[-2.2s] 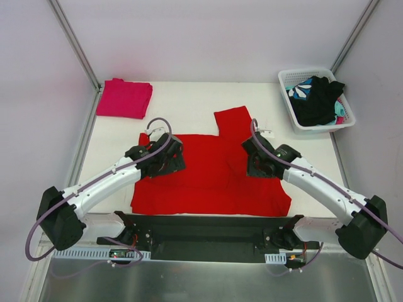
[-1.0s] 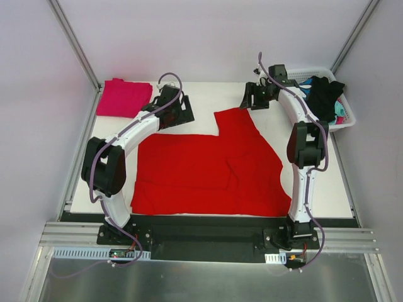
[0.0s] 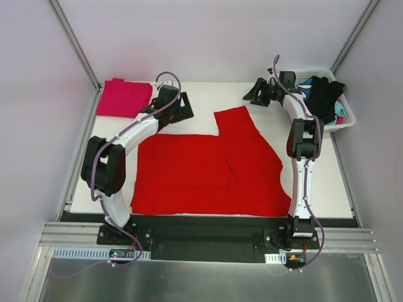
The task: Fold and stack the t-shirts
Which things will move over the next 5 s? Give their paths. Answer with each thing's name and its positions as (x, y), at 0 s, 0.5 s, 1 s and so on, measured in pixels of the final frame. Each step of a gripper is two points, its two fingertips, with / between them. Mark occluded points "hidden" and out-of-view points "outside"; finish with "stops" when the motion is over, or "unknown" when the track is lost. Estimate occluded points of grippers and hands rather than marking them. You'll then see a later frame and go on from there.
robot's left gripper: (173, 118)/(191, 113) (174, 120)/(191, 114) (173, 122)/(190, 116) (172, 121)/(190, 115) (172, 122)/(190, 115) (169, 124)/(185, 116) (156, 136)/(169, 125) (146, 137)/(159, 126) (140, 134)/(151, 125) (136, 136)/(145, 129) (138, 135)/(144, 131)
robot's right gripper: (244, 98)/(251, 101) (244, 102)/(250, 106) (243, 103)/(249, 108) (243, 104)/(248, 110) (241, 107)/(244, 111) (241, 113)/(241, 113) (244, 114)/(244, 114) (245, 116)/(245, 116) (246, 116)/(246, 116) stops

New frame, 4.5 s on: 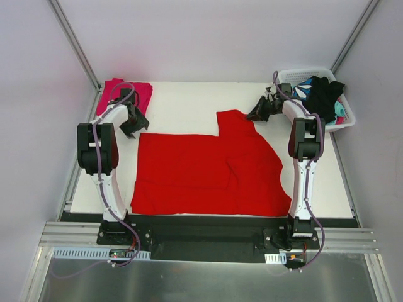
red t-shirt: (213, 171) (213, 171) (213, 171) (213, 171) (215, 166) (217, 158) (216, 156) (215, 149) (214, 147) (213, 148) (213, 151)
robot's left gripper: (136, 136)/(146, 129) (138, 135)/(144, 131) (141, 135)/(142, 134) (144, 133)/(144, 133) (145, 128)/(145, 128) (144, 122)/(144, 122) (146, 116)/(146, 116) (146, 108)/(146, 108) (140, 110)/(140, 110) (139, 111)/(139, 111) (138, 117)/(138, 117)
robot's right gripper: (246, 118)/(246, 118) (248, 118)/(248, 118) (249, 118)/(249, 118) (249, 118)/(249, 118) (253, 102)/(253, 102) (260, 91)/(260, 91) (259, 89)/(259, 89) (258, 80)/(258, 80) (263, 78)/(263, 78) (264, 82)/(264, 82) (263, 94)/(263, 94)

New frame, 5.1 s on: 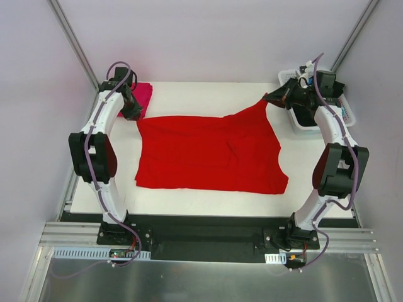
red t-shirt: (213, 152) (213, 157) (211, 162) (210, 165) stops
robot's left gripper: (137, 119)/(137, 119) (134, 126)/(134, 126) (133, 133)/(133, 133) (132, 139)/(132, 139) (132, 148)/(132, 148) (127, 155)/(137, 149) (128, 153)/(139, 146) (151, 153)/(161, 149) (150, 147)/(160, 143) (148, 144)/(157, 140) (147, 144)/(156, 139)
robot's right gripper: (263, 98)/(263, 98) (265, 111)/(265, 111) (267, 126)/(267, 126) (268, 141)/(268, 141) (270, 156)/(270, 156) (268, 164)/(275, 167) (269, 159)/(278, 164) (260, 151)/(266, 155) (257, 142)/(259, 144) (257, 141)/(258, 141) (262, 150)/(262, 150)

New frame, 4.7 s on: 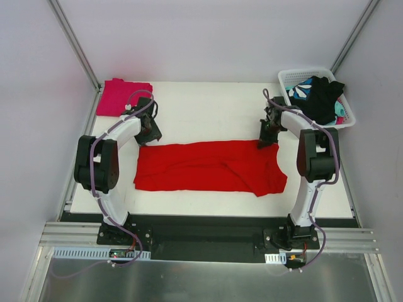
robot's left gripper: (147, 144)/(157, 140) (145, 144)/(155, 139) (139, 151)/(148, 146) (139, 145)/(147, 141) (144, 147)/(147, 145) (145, 144)/(145, 144) (139, 136)/(140, 136) (136, 140)/(151, 130) (144, 159)/(159, 150) (141, 163)/(155, 154) (140, 164)/(155, 155)
robot's right gripper: (259, 147)/(259, 147) (264, 150)/(264, 150) (264, 150)/(264, 150) (265, 150)/(265, 150) (265, 151)/(265, 151) (264, 152)/(264, 152) (263, 152)/(263, 152) (263, 152)/(263, 152) (261, 152)/(261, 152) (261, 152)/(261, 152) (257, 158)/(260, 158)

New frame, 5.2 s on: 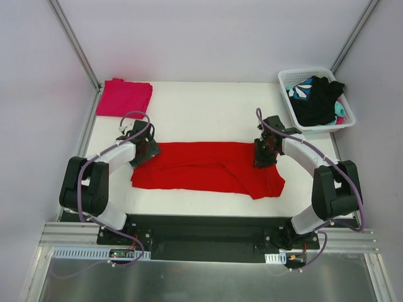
robot's right gripper: (253, 167)/(258, 167) (249, 165)/(253, 165) (250, 159)/(254, 160) (251, 163)/(254, 163) (253, 165)/(253, 165) (230, 179)/(230, 179) (221, 194)/(224, 193) (219, 190)/(228, 188) (245, 161)/(254, 162) (261, 155)/(269, 158) (269, 151)/(275, 153)

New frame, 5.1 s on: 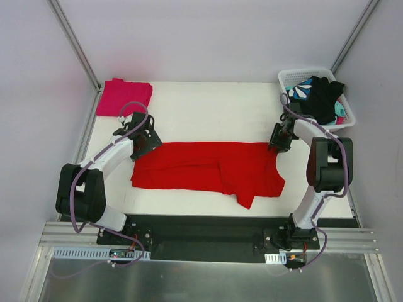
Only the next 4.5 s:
robot's left gripper: (141, 155)/(157, 146) (141, 156)/(156, 147) (129, 148)/(142, 137) (134, 142)/(145, 132) (137, 145)/(148, 135) (142, 143)/(143, 142) (139, 142)/(139, 142) (138, 141)/(139, 140) (138, 139)/(138, 138) (141, 135)/(150, 128)
robot's right gripper: (269, 149)/(275, 152) (271, 148)/(271, 148) (270, 148)/(270, 148) (268, 147)/(268, 147) (268, 147)/(268, 147) (267, 146)/(267, 146) (268, 146)/(268, 146) (270, 138)/(270, 138) (268, 136)/(269, 136) (263, 132)/(270, 135)

